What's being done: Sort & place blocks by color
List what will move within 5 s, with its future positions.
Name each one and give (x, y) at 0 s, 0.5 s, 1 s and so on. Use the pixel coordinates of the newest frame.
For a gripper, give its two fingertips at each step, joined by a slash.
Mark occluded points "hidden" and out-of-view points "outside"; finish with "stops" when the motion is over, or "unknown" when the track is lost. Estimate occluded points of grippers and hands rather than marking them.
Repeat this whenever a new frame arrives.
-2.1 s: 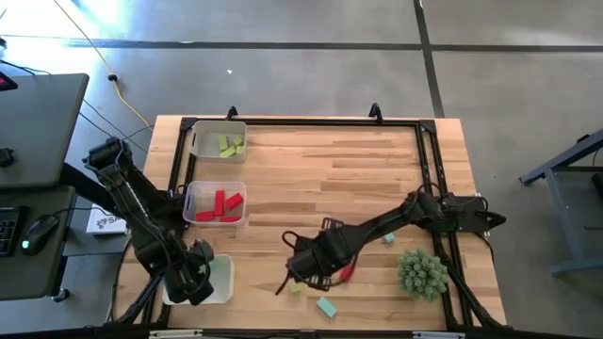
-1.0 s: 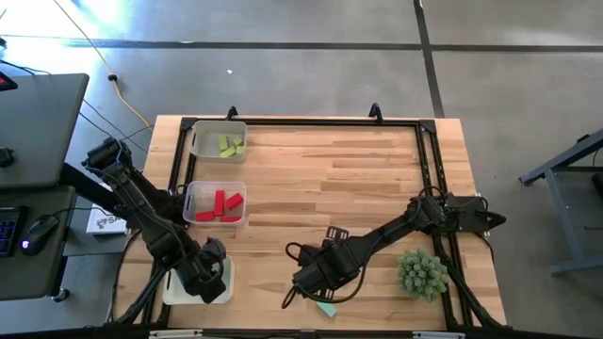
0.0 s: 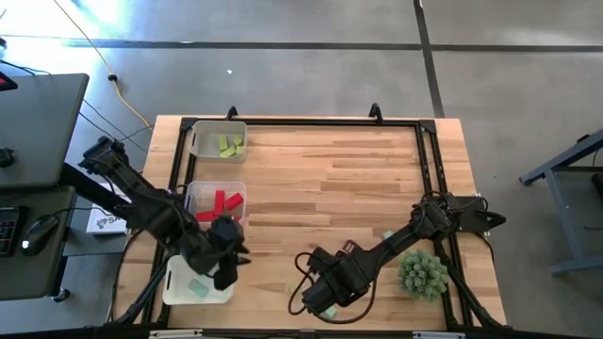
robot's left gripper: (249, 254)/(250, 262) (251, 221)/(251, 229) (246, 210)/(246, 219) (246, 213)/(245, 222) (246, 213)/(246, 222) (246, 215)/(245, 224) (245, 215)/(245, 224) (246, 215)/(245, 224) (246, 215)/(245, 223) (249, 207)/(248, 216) (255, 192)/(255, 200)
robot's right gripper: (326, 277)/(335, 265) (321, 270)/(335, 266) (323, 276)/(338, 276) (333, 279)/(348, 280) (347, 265)/(362, 267) (349, 261)/(364, 264) (340, 271)/(354, 273) (338, 272)/(351, 275) (342, 277)/(351, 279) (335, 275)/(342, 276) (314, 254)/(320, 253)

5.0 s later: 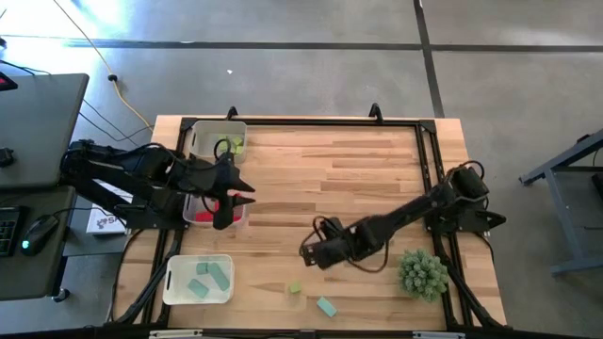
red rectangular block: hidden hidden (303, 217) (306, 213) (307, 210) (305, 210) (303, 211) (302, 213) (293, 217) hidden (233, 202)
robot's left gripper: (255, 192)/(255, 200) (269, 184)/(269, 193) (281, 184)/(280, 193) (286, 184)/(286, 197) (294, 195)/(293, 207) (300, 202)/(298, 214) (303, 205)/(300, 216) (301, 211)/(300, 214) (291, 215)/(290, 217) (256, 202)/(255, 204) (227, 195)/(227, 198)
robot's right gripper: (314, 254)/(320, 253) (305, 228)/(309, 224) (302, 223)/(304, 218) (305, 216)/(305, 213) (309, 212)/(306, 210) (307, 213)/(305, 211) (303, 215)/(301, 212) (303, 214)/(301, 212) (293, 214)/(293, 208) (289, 212)/(292, 206) (292, 219)/(297, 212)

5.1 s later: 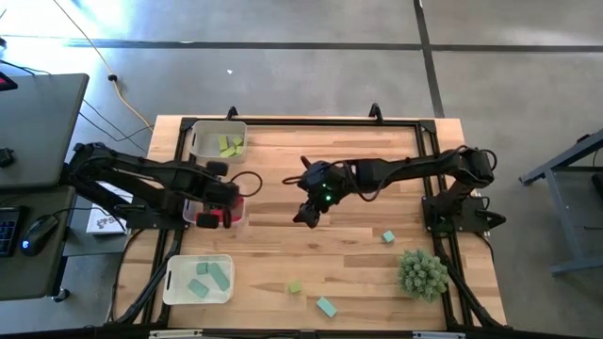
robot's left gripper: (223, 196)/(223, 199) (217, 197)/(218, 199) (214, 194)/(216, 197) (212, 193)/(217, 197) (215, 194)/(219, 198) (232, 192)/(235, 197) (246, 184)/(247, 190) (247, 175)/(249, 184) stops
robot's right gripper: (294, 221)/(299, 213) (293, 223)/(299, 215) (293, 221)/(299, 213) (293, 222)/(299, 214) (317, 225)/(327, 218) (350, 236)/(360, 228) (375, 241)/(384, 230) (385, 240)/(392, 229) (398, 227)/(405, 216) (388, 235)/(398, 229) (387, 236)/(397, 230)

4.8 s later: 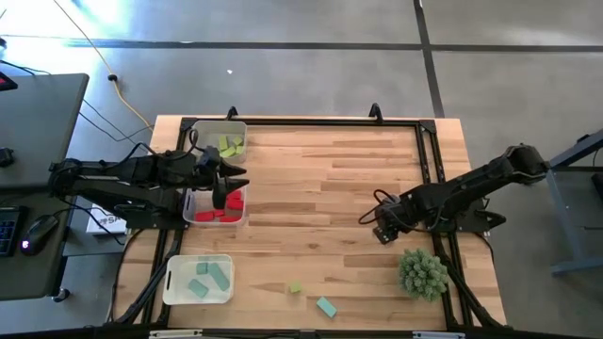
small teal cube: hidden hidden hidden hidden hidden (343, 216) (331, 198) (317, 182) hidden hidden hidden
robot's left gripper: (247, 172)/(250, 181) (247, 172)/(250, 180) (247, 171)/(250, 180) (247, 171)/(250, 180) (247, 172)/(250, 180) (246, 175)/(250, 177) (263, 175)/(266, 176) (277, 183)/(281, 183) (281, 190)/(286, 190) (286, 198)/(291, 198) (289, 199)/(294, 199)
robot's right gripper: (387, 236)/(397, 230) (387, 237)/(397, 231) (386, 240)/(396, 233) (386, 242)/(395, 236) (386, 241)/(391, 237) (354, 236)/(359, 232) (330, 206)/(333, 201) (318, 186)/(320, 180) (306, 194)/(307, 188) (297, 202)/(298, 195) (294, 201)/(295, 195)

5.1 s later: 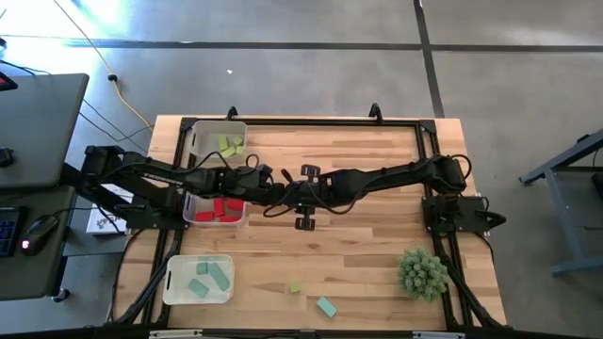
robot's left gripper: (290, 199)/(294, 199) (293, 195)/(294, 196) (292, 200)/(293, 200) (279, 204)/(280, 204) (246, 224)/(247, 226) (202, 258)/(203, 260) (189, 271)/(190, 275) (186, 269)/(186, 275) (182, 275)/(184, 283) (186, 277)/(187, 283) (203, 272)/(204, 278)
robot's right gripper: (294, 202)/(294, 195) (294, 200)/(295, 194) (294, 205)/(296, 192) (301, 213)/(304, 198) (300, 212)/(304, 197) (288, 225)/(296, 213) (281, 233)/(290, 222) (284, 250)/(293, 238) (284, 265)/(290, 250) (288, 288)/(289, 271) (291, 292)/(290, 276)

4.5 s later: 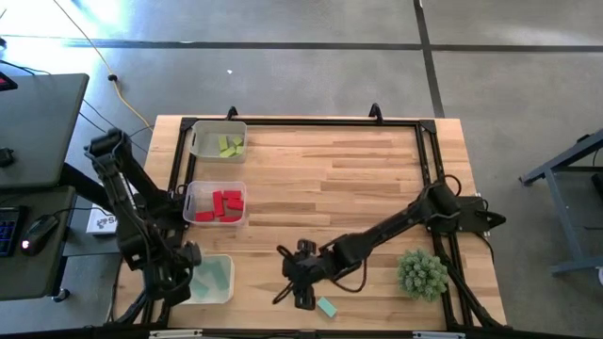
lime green cube: hidden hidden hidden hidden hidden hidden hidden hidden hidden (273, 189) (282, 163)
robot's left gripper: (186, 277)/(187, 283) (203, 272)/(204, 278) (215, 272)/(214, 279) (220, 267)/(220, 274) (221, 267)/(220, 274) (221, 267)/(220, 274) (223, 264)/(223, 270) (229, 249)/(229, 257) (236, 234)/(237, 243) (252, 208)/(255, 217) (266, 181)/(269, 190)
robot's right gripper: (288, 288)/(289, 271) (291, 292)/(290, 276) (295, 294)/(293, 278) (296, 294)/(294, 278) (296, 294)/(294, 278) (296, 292)/(295, 285) (288, 285)/(288, 278) (272, 251)/(271, 244) (266, 217)/(265, 210) (274, 198)/(272, 191) (285, 170)/(283, 162)

